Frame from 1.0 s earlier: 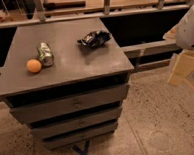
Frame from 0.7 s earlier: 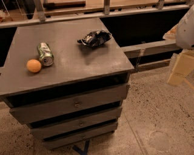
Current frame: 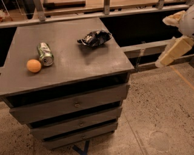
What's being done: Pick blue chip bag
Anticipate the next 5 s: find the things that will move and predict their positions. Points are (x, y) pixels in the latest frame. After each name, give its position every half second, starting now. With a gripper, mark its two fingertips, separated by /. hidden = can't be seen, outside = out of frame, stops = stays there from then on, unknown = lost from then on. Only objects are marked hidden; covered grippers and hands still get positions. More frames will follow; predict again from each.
robot gripper with yellow fingers: (158, 64)/(164, 21) (138, 44)/(150, 7) (120, 31)/(135, 0) (118, 31)/(133, 0) (111, 32)/(125, 0) (107, 36)/(121, 2) (105, 39)/(116, 6) (103, 41)/(111, 10) (100, 42)/(105, 12) (97, 38)/(98, 19) (95, 31)/(96, 26)

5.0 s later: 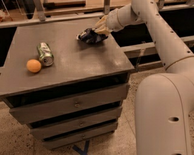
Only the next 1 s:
blue chip bag: (92, 36) (91, 30) (88, 22)
robot gripper with yellow fingers: (95, 31)/(96, 26) (94, 23)/(94, 19) (92, 15)/(92, 11)

